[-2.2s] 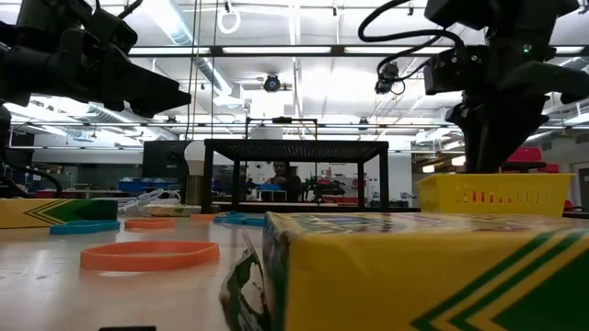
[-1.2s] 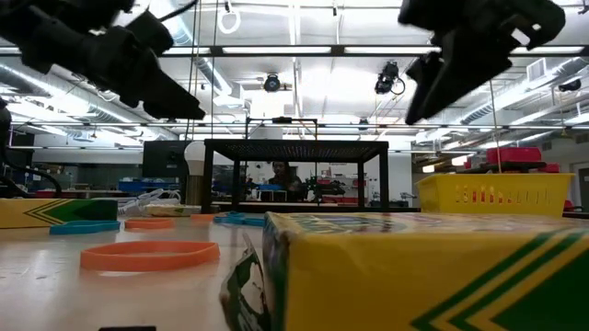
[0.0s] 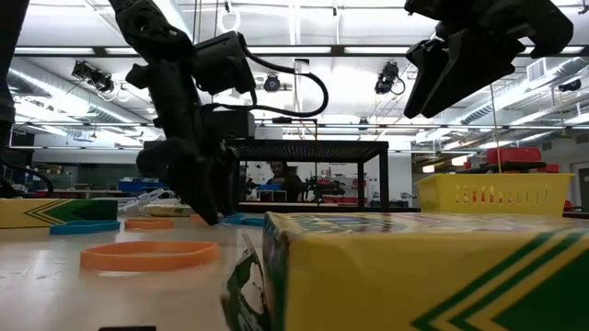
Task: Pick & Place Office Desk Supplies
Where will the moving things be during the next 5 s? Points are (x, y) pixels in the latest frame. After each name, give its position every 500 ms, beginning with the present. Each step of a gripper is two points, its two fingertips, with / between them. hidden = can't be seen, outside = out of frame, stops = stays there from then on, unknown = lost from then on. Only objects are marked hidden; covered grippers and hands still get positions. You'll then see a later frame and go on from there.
blue rubber band: (234, 220) (230, 219) (205, 215) (143, 199) (25, 148) hidden hidden hidden hidden hidden hidden
robot's left gripper: (227, 215)/(213, 223) (225, 220)/(224, 221) (218, 215)/(218, 215) (145, 194)/(145, 194) (6, 113)/(6, 113) outside outside outside outside (176, 64)/(159, 52) (238, 108)/(233, 103)
robot's right gripper: (423, 115)/(406, 115) (423, 116)/(407, 115) (423, 116)/(406, 115) (419, 111)/(403, 112) (418, 105)/(401, 108) (414, 97)/(395, 101) (411, 92)/(393, 97) (404, 82)/(385, 88) (387, 58)/(370, 67) (358, 74)/(347, 81) (342, 184)/(334, 182)

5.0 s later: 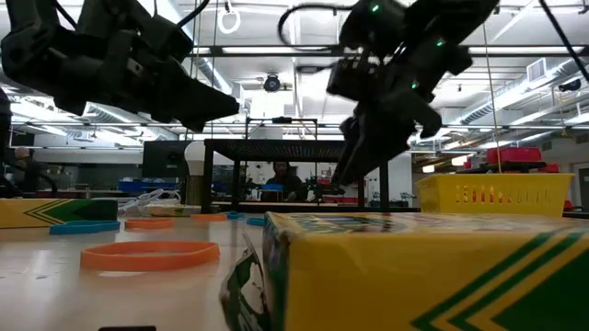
blue rubber band: hidden hidden hidden (298, 161) (282, 131) (266, 100) (253, 76) (246, 79) (209, 89) (98, 105) hidden
robot's left gripper: (238, 108)/(233, 103) (241, 113)/(237, 110) (241, 112)/(237, 109) (242, 97)/(238, 91) (247, 89)/(237, 70) (250, 71)/(236, 49) (253, 51)/(249, 45) (242, 38)/(242, 37) (226, 55)/(226, 54) (83, 59)/(81, 58) outside
robot's right gripper: (342, 184)/(334, 182) (348, 229)/(339, 225) (339, 229)/(339, 228) (296, 159)/(296, 159) (264, 106)/(264, 106) (244, 67)/(244, 67) (241, 60)/(241, 60) (244, 68)/(245, 70) (269, 105)/(267, 111) (286, 116)/(280, 121) (284, 124)/(280, 127)

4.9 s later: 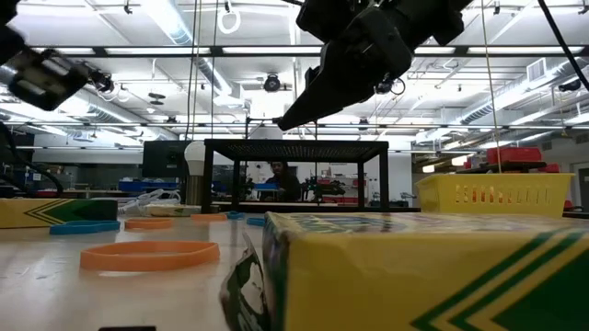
blue rubber band: (85, 227) (85, 227) (85, 227) (85, 227) (85, 227) (93, 225) (83, 203) (33, 127) hidden hidden hidden
robot's left gripper: outside outside outside (75, 159)/(48, 152) (91, 213)/(67, 208) (99, 239)/(80, 240) (94, 204)/(94, 204) outside outside outside (76, 27)/outside
robot's right gripper: (285, 122)/(280, 126) (289, 135)/(284, 138) (285, 134)/(280, 136) (286, 135)/(281, 137) (295, 146)/(289, 146) (299, 151)/(293, 149) (301, 153)/(296, 152) (301, 153)/(296, 152) (296, 148)/(290, 147) (296, 148)/(290, 147) (281, 129)/(274, 130)

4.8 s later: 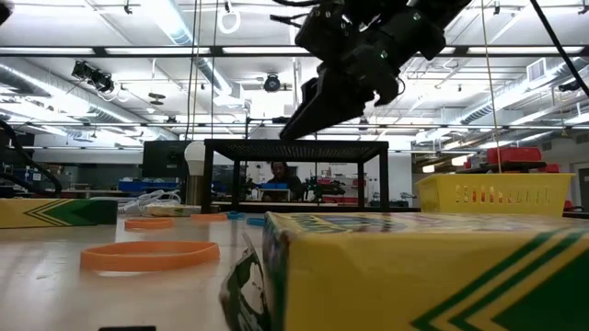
blue rubber band: (264, 222) (264, 222) (264, 222) (261, 222) (255, 205) (237, 120) (222, 51) (222, 52) (220, 51) (219, 51) hidden
robot's left gripper: outside outside (259, 50)/(245, 37) (219, 25)/(208, 14) (209, 39)/(200, 30) (202, 40)/(190, 29) (192, 26)/(169, 8) (214, 39)/(190, 21) (228, 45)/(213, 35) (216, 44)/(216, 44) (189, 56)/(189, 56)
robot's right gripper: (287, 137)/(281, 137) (278, 188)/(271, 185) (274, 192)/(268, 189) (262, 224)/(258, 221) (260, 235)/(259, 235) (235, 151)/(234, 151) (224, 37)/(224, 37) (224, 38)/(224, 38) (222, 35)/(222, 35) (225, 37)/(224, 37) (231, 24)/(225, 36)

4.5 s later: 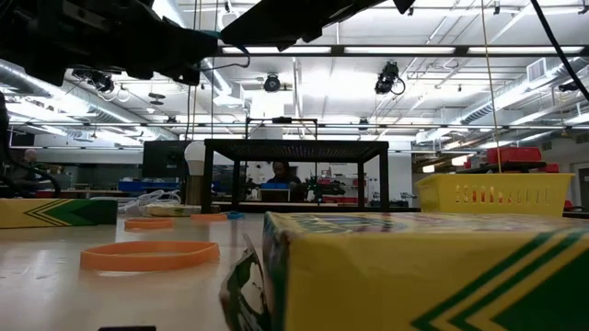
robot's left gripper: (216, 44)/(216, 44) (189, 56)/(189, 56) outside outside outside outside outside (87, 114)/(56, 103) (155, 170)/(144, 167) (157, 225)/(145, 223) (155, 230)/(154, 230)
robot's right gripper: (225, 37)/(224, 37) (231, 24)/(225, 36) (257, 52)/(248, 61) (263, 61)/(254, 69) (267, 65)/(257, 73) (270, 69)/(260, 77) (265, 77)/(255, 85) (250, 124)/(240, 124) (267, 144)/(255, 142) (278, 154)/(264, 151) (278, 157)/(267, 152)

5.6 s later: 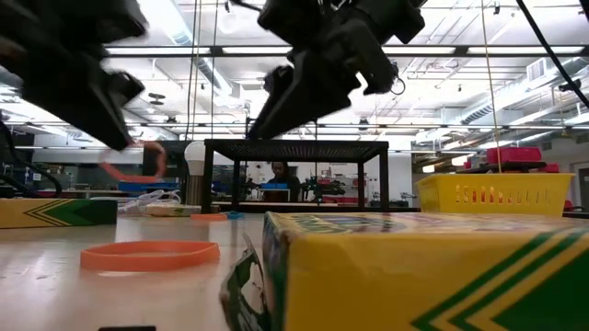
orange rubber band: (150, 256) (150, 256) (150, 256) (150, 256) (150, 256) (150, 256) (150, 256) (150, 256) (150, 256) (151, 257) (133, 196)
robot's left gripper: (128, 145)/(128, 145) outside outside outside outside (128, 36)/(91, 14) (186, 77)/(172, 68) (196, 72)/(185, 63) (197, 70)/(185, 61) (196, 71)/(185, 61) (195, 67)/(181, 57)
robot's right gripper: (263, 137)/(250, 137) (242, 113)/(231, 115) (243, 112)/(232, 115) (256, 104)/(237, 111) (270, 118)/(246, 125) (267, 167)/(229, 170) (240, 239)/(198, 225) (219, 234)/(188, 219) (214, 285)/(176, 265) (185, 278)/(184, 278) (142, 155)/(142, 155)

